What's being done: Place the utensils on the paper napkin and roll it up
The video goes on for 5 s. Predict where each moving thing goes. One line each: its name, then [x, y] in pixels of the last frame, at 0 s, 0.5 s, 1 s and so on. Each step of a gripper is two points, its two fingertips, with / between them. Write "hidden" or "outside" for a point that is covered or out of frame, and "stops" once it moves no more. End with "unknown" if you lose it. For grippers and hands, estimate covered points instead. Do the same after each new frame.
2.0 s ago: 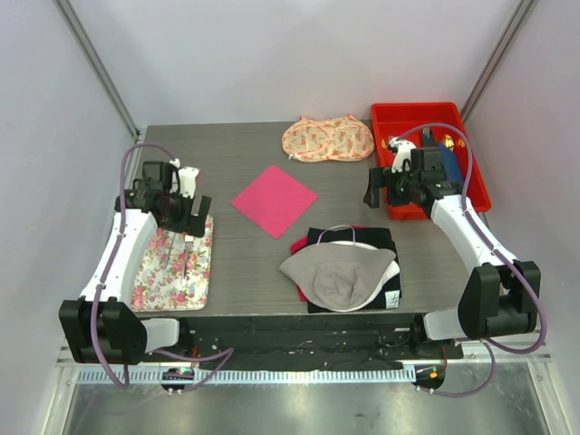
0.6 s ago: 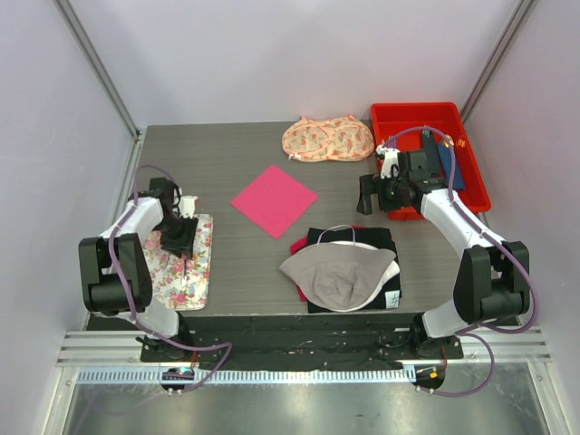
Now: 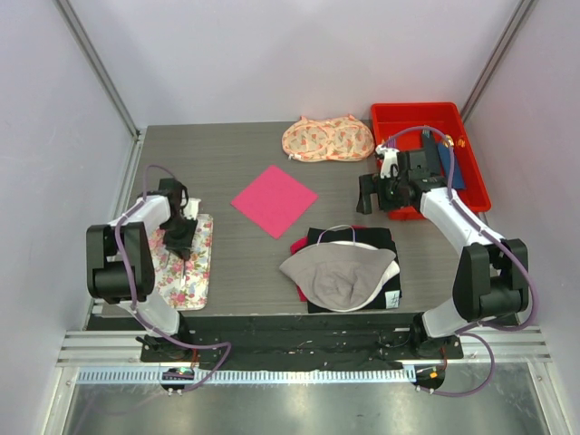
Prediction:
silver fork: [187, 255] [212, 218] [261, 183] [276, 188] [276, 190] [272, 189] stops
silver spoon: [170, 243] [170, 243] hidden [170, 243] [170, 243] [170, 243] hidden [170, 243] [170, 243] [171, 243] [174, 228]
robot's left gripper: [184, 257]/[189, 258] [202, 200]/[202, 200] [271, 174]/[271, 174] [278, 182]/[279, 182] [276, 188]/[277, 187] [273, 188]/[276, 187] [264, 178]/[277, 175] [196, 189]/[209, 187] [164, 241]/[171, 241] [167, 241]/[175, 241] [173, 242]/[173, 242]
robot's right gripper: [358, 209]/[385, 204] [355, 199]/[382, 195] [352, 196]/[379, 193] [352, 197]/[378, 194] [352, 199]/[378, 196] [351, 199]/[377, 197] [351, 199]/[377, 197] [344, 198]/[370, 194] [339, 202]/[365, 197] stops

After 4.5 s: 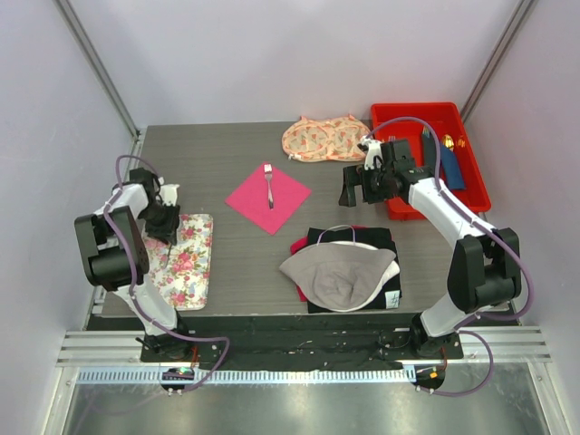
silver spoon: [171, 243] [174, 227] [198, 211] [237, 196] [260, 187] stops
robot's left gripper: [168, 242]/[176, 243] [174, 241]/[174, 241] [208, 173]/[208, 173] [257, 186]/[257, 186] [262, 189]/[262, 189] [263, 185]/[264, 185] [263, 184]/[266, 183] [249, 178]/[270, 174] [229, 153]/[256, 165] [263, 212]/[270, 231] [274, 224]/[274, 237]
robot's right gripper: [341, 202]/[366, 198] [340, 205]/[365, 201] [339, 204]/[365, 200] [340, 203]/[365, 199] [340, 207]/[365, 203] [340, 207]/[365, 203] [339, 207]/[365, 204] [339, 207]/[364, 203] [329, 187]/[353, 183] [314, 190]/[336, 189] [313, 191]/[334, 190]

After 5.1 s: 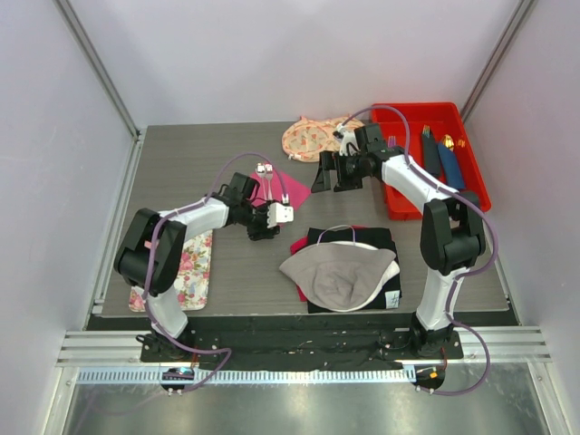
robot's left gripper: [274, 224]/[274, 237] [273, 227]/[272, 239] [276, 231]/[275, 234] [278, 237]/[278, 237] [277, 229]/[277, 230] [274, 209]/[274, 210] [272, 203]/[272, 203] [272, 203]/[272, 203] [271, 201]/[271, 202] [271, 202]/[271, 204] [255, 185]/[261, 192]
robot's right gripper: [313, 191]/[334, 190] [312, 192]/[334, 191] [313, 192]/[335, 191] [313, 192]/[335, 191] [312, 192]/[333, 192] [307, 198]/[322, 198] [296, 205]/[301, 207] [286, 207]/[289, 209] [282, 215]/[283, 216] stops

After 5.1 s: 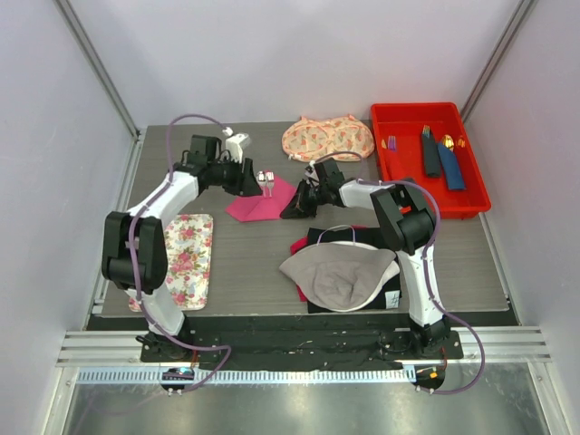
robot's left gripper: [255, 190]/[263, 193] [268, 214]/[275, 208] [267, 217]/[275, 211] [261, 220]/[268, 213] [247, 223]/[254, 215] [242, 216]/[248, 210] [256, 216]/[260, 213] [256, 219]/[256, 218] stops

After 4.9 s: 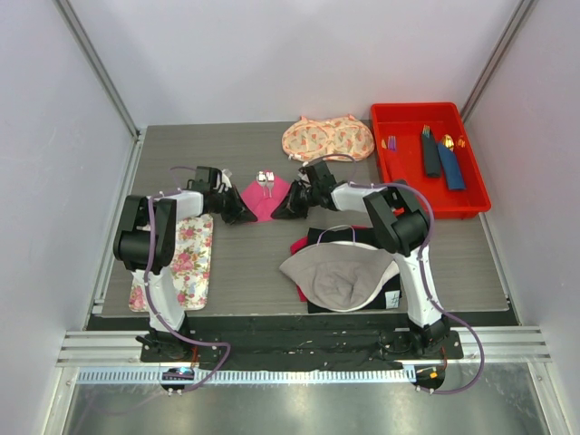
robot's left gripper: [255, 219]/[255, 219] [255, 219]/[255, 219] [255, 219]/[255, 219] [255, 219]/[255, 219] [255, 219]/[255, 219] [256, 219]/[257, 219] [264, 198]/[266, 196] [270, 199]/[271, 197] stops
robot's right gripper: [274, 216]/[275, 216] [282, 214]/[282, 214] [293, 214]/[293, 214] [297, 214]/[298, 214] [297, 211]/[297, 211] [279, 209]/[280, 210] [282, 208]/[282, 209] [282, 208]/[282, 209] [281, 208]/[282, 209] [278, 200]/[279, 201] [278, 204]/[279, 205]

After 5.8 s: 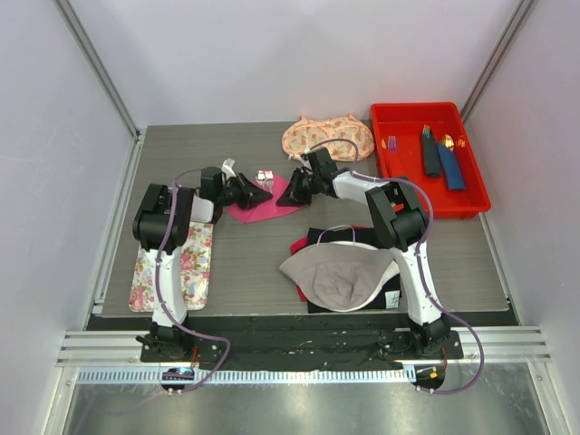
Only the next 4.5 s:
robot's left gripper: [270, 196]/[271, 195] [270, 195]/[271, 194] [270, 195]/[271, 194] [270, 196]/[271, 195] [271, 196]/[271, 195] [271, 196]/[271, 195] [271, 196]/[271, 195] [271, 196]/[271, 195] [267, 194]/[267, 193] [260, 209]/[260, 208]
robot's right gripper: [278, 204]/[279, 205] [288, 185]/[304, 192] [299, 188]/[319, 195] [283, 192]/[295, 202] [287, 190]/[299, 204] [292, 195]/[303, 208] [290, 195]/[291, 196] [279, 203]/[280, 204] stops

